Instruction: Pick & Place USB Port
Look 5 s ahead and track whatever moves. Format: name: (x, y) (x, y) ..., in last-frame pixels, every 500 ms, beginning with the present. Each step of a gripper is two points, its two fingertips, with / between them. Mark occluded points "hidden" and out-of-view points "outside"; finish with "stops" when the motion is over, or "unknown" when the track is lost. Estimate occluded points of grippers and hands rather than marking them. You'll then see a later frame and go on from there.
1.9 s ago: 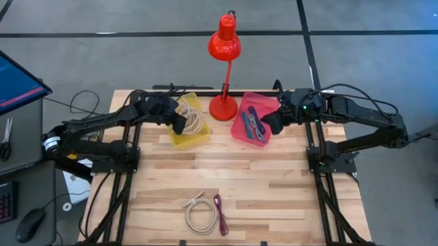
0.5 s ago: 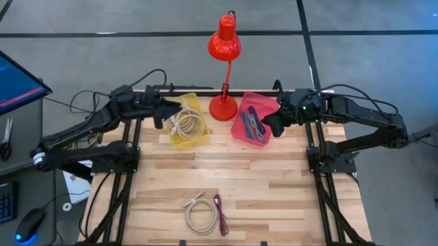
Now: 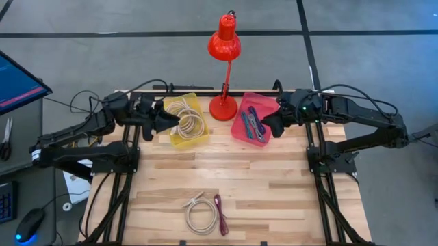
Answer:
robot's left gripper: (180, 119)/(178, 123) (181, 119)/(180, 123) (181, 119)/(180, 123) (181, 119)/(180, 123) (181, 119)/(180, 123) (181, 120)/(180, 123) (183, 124)/(182, 127) (184, 128)/(183, 131) stops
robot's right gripper: (261, 122)/(263, 119) (256, 135)/(257, 133) (237, 169)/(237, 168) (228, 194)/(231, 192) (224, 221)/(226, 218) (219, 224)/(222, 222) (221, 219)/(224, 217) (217, 220)/(220, 219) (217, 220)/(223, 217) (219, 220)/(224, 218) (221, 225)/(222, 225)

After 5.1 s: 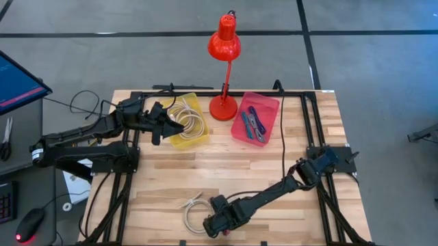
maroon USB cable: (221, 215) (223, 195) (235, 151) (248, 128) (257, 118) stops
robot's left gripper: (184, 127)/(183, 131) (184, 127)/(183, 130) (184, 127)/(183, 130) (184, 127)/(183, 130) (184, 127)/(183, 130) (184, 127)/(183, 130) (184, 127)/(183, 130) (184, 127)/(183, 130) (184, 127)/(183, 131) (184, 144)/(182, 148) (197, 156)/(197, 157)
robot's right gripper: (221, 224)/(221, 224) (231, 201)/(231, 201) (238, 152)/(238, 152) (249, 121)/(249, 121) (256, 116)/(256, 116) (260, 120)/(260, 120) (255, 119)/(257, 118) (251, 121)/(253, 120) (232, 117)/(233, 116) (249, 121)/(250, 120) (262, 120)/(263, 120)

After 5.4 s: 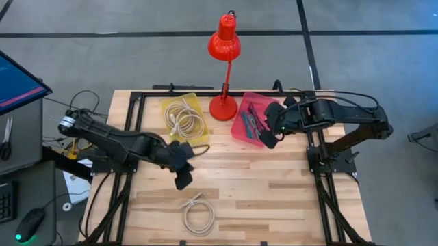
coiled beige cable: (198, 216) (198, 216) (200, 213) (203, 206) (206, 198) (202, 177) (191, 145) (182, 118) (186, 126) stops
robot's left gripper: (193, 169)/(193, 169) (191, 188)/(191, 189) (195, 198)/(198, 205) (194, 200)/(198, 207) (198, 199)/(198, 199) (195, 146)/(195, 146) (173, 100)/(173, 101) (171, 112)/(171, 112) (171, 119)/(172, 120) (183, 112)/(186, 114) (188, 102)/(189, 105)

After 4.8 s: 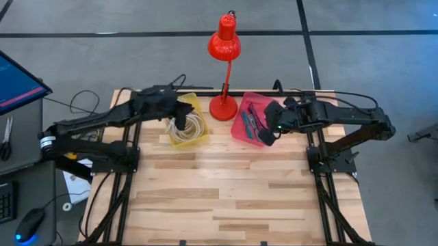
robot's left gripper: (192, 106)/(194, 108) (179, 104)/(180, 107) (175, 111)/(175, 113) (175, 111)/(175, 113) (169, 108)/(169, 110) (148, 110)/(148, 112) (132, 114)/(132, 115) (131, 117)/(131, 118) (133, 117)/(133, 118) (134, 115)/(134, 116) (154, 127)/(154, 129)
robot's right gripper: (265, 119)/(265, 119) (266, 113)/(267, 112) (271, 113)/(272, 113) (270, 115)/(270, 115) (273, 116)/(273, 115) (297, 106)/(297, 105) (300, 112)/(300, 111) (317, 110)/(316, 110) (319, 112)/(319, 111) (319, 112)/(319, 111) (301, 119)/(301, 119)

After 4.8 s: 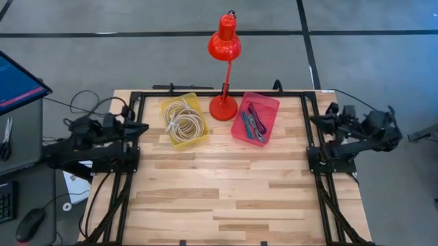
robot's left gripper: (149, 126)/(149, 127) (162, 131)/(162, 132) (168, 135)/(168, 136) stops
robot's right gripper: (308, 118)/(308, 117) (294, 123)/(294, 122) (285, 129)/(285, 128) (281, 132)/(281, 132) (280, 140)/(280, 139) (281, 145)/(281, 145) (280, 137)/(280, 137) (275, 141)/(275, 140) stops

